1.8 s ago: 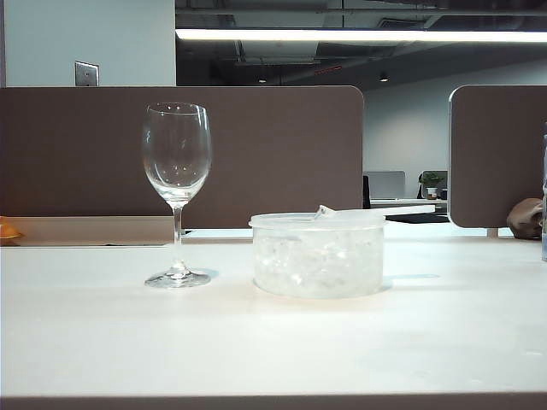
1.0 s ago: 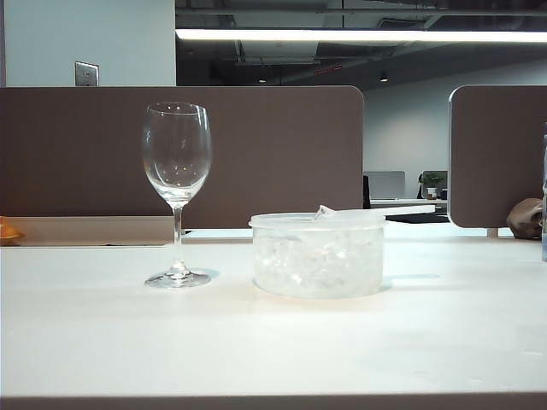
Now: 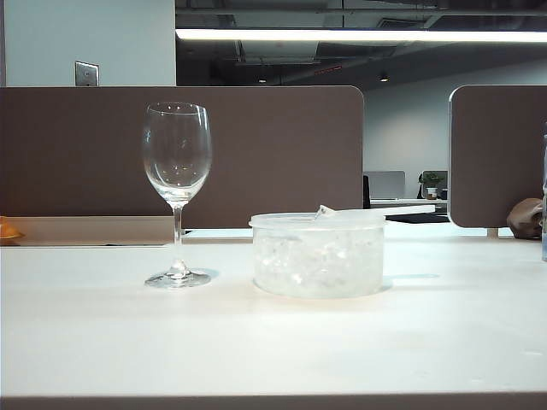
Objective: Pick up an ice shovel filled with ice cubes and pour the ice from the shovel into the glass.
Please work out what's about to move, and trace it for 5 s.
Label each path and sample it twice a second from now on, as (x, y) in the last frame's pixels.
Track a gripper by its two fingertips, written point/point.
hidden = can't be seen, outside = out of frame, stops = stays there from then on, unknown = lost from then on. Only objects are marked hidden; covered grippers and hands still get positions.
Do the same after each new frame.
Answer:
robot's right gripper: outside outside outside (475, 87)/(475, 87) (531, 150)/(531, 150) (520, 162)/(520, 162) (477, 174)/(481, 194) (439, 178)/(443, 204) (431, 186)/(436, 211) (428, 194)/(433, 219) (421, 190)/(425, 214)

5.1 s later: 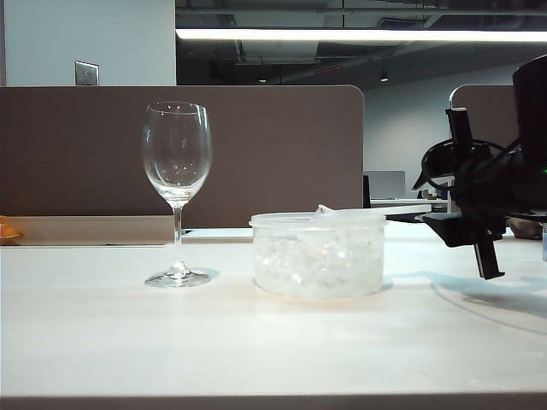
white plastic ice shovel: (360, 222) (360, 222) (360, 222) (358, 221) (356, 220) (352, 219) (347, 188) (340, 154) (333, 139) (310, 118) (275, 81)
clear ice cube: (324, 217) (324, 217) (324, 217) (323, 217) (321, 216) (317, 217) (315, 180) (313, 144) (307, 130) (284, 110) (252, 72)
robot's right gripper: (419, 191)/(423, 214) (412, 198)/(416, 217) (411, 204)/(414, 216) (406, 200)/(408, 211) (405, 206)/(406, 212) (401, 206)/(401, 209) (399, 190)/(399, 192) (394, 149)/(393, 151) (384, 143)/(383, 145) (361, 112)/(361, 115) (322, 78)/(322, 80)

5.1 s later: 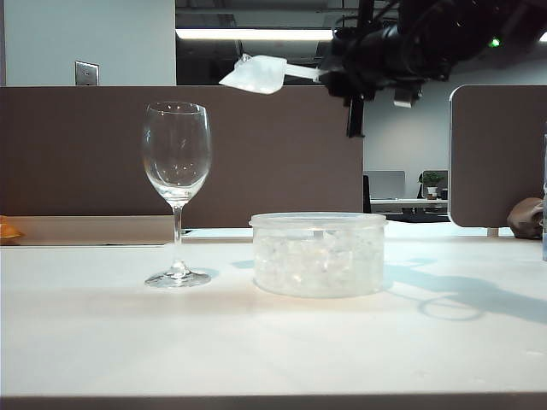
white plastic ice shovel: (269, 74) (245, 70) (227, 79) (227, 89) (227, 87) (222, 75) (223, 78) (229, 65) (249, 57) (274, 66) (328, 111)
clear ice cube: (246, 66) (220, 62) (201, 73) (198, 88) (193, 88) (157, 94) (82, 251) (41, 295) stops
clear ice cube: hidden hidden hidden hidden (203, 97) (176, 98) (173, 164) (179, 179) (176, 178) stops
robot's right gripper: (319, 73)/(319, 75) (295, 65)/(295, 67) (276, 70)/(276, 72) (275, 74)/(275, 76) (272, 67)/(273, 69) (263, 50)/(264, 52) (262, 51)/(263, 53) (273, 38)/(273, 40) (292, 36)/(293, 39) (321, 48)/(321, 50) (373, 87)/(373, 89)

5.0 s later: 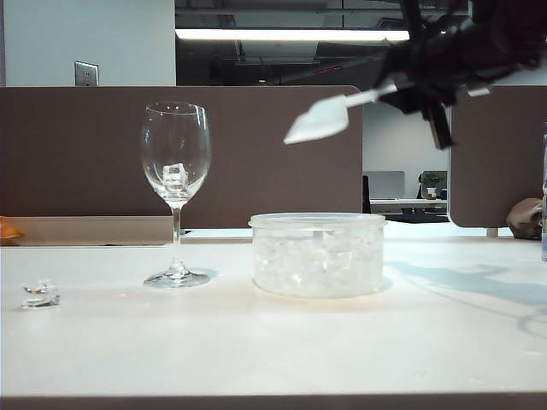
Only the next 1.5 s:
white plastic ice shovel: (332, 115) (358, 183) (363, 212) (349, 210)
robot's right gripper: (378, 93)/(379, 95) (401, 155)/(402, 157) (411, 188)/(412, 190) (394, 152)/(411, 199)

